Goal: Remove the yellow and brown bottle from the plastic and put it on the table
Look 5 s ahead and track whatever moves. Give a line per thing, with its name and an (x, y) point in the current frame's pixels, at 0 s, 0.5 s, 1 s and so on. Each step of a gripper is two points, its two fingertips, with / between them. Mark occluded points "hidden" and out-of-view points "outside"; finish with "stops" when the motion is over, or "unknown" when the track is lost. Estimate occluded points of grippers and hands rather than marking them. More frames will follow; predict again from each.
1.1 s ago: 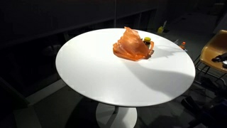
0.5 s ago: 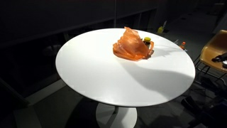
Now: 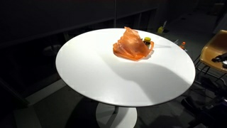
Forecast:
brown bottle with yellow cap and label: (146, 45) (146, 45) (146, 45) (146, 45) (146, 45) (146, 45) (146, 45) (146, 45) (146, 45) (147, 42) (154, 31)
black robot gripper: outside outside (160, 16)/(172, 16) (153, 30)/(166, 29) (148, 38)/(161, 35) (144, 39)/(157, 36) (142, 39)/(155, 36) (142, 40)/(154, 38) (141, 42)/(152, 39) (145, 39)/(151, 37) (152, 26)/(159, 25)

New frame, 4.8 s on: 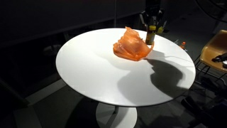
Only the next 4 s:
brown bottle with yellow cap and label: (151, 35) (158, 25) (163, 25) (162, 32) (161, 37) (161, 39) stops
black robot gripper: (148, 31)/(156, 30) (157, 19)/(164, 19) (161, 19)/(170, 19) (160, 26)/(168, 26) (159, 32)/(167, 32) (156, 30)/(169, 30) (156, 22)/(171, 22) outside outside

